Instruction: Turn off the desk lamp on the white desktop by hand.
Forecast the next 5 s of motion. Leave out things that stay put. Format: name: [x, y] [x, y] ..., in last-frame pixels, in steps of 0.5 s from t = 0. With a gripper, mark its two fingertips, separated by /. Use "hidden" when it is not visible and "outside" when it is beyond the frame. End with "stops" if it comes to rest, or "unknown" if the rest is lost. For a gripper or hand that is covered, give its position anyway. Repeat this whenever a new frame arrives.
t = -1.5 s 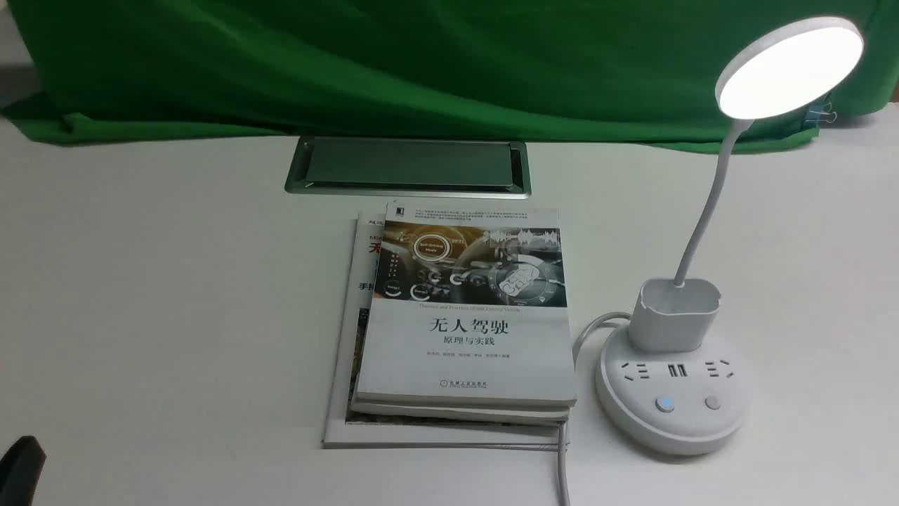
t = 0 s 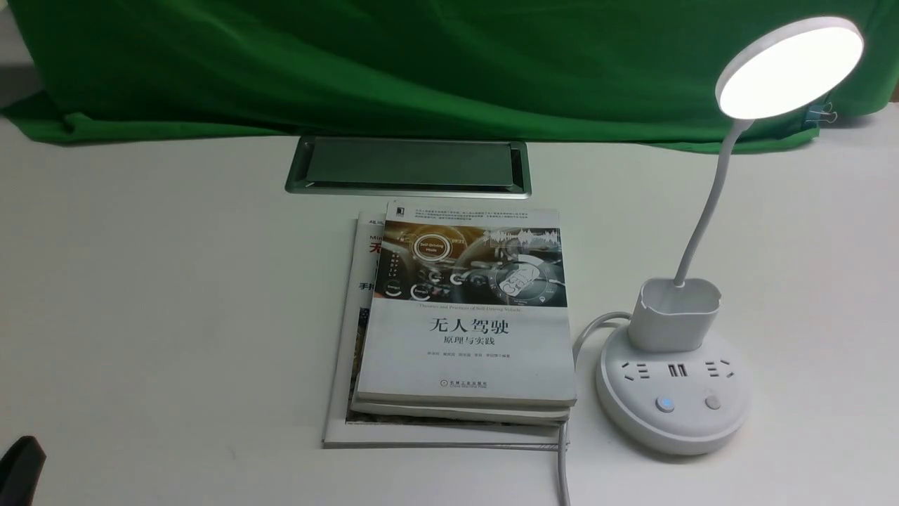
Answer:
right gripper: outside outside outside outside [753, 401]/[781, 427] [705, 357]/[733, 387] [686, 362]/[716, 394] [679, 367]/[710, 401] stops

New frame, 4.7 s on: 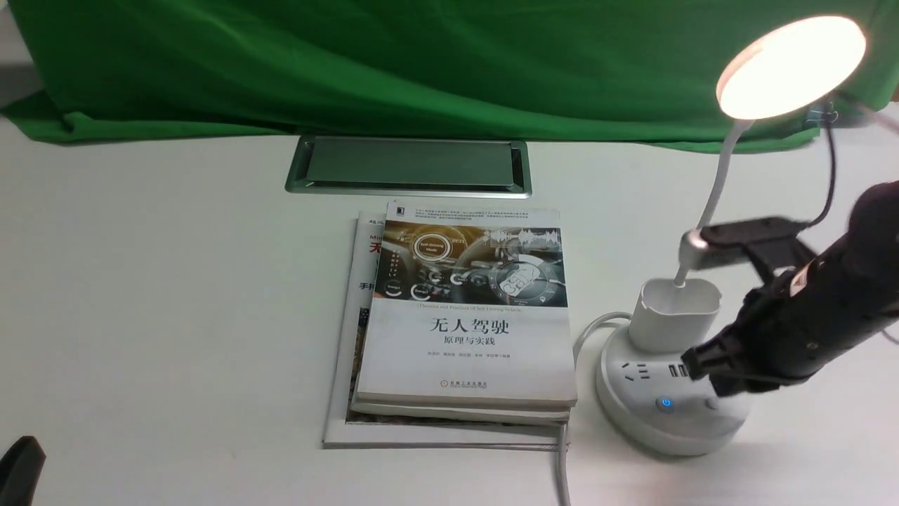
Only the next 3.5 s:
right gripper: [687, 365]/[718, 392] [678, 372]/[711, 400] [720, 372]/[770, 396] [779, 363]/[837, 391] [837, 337]/[861, 392] outside outside outside

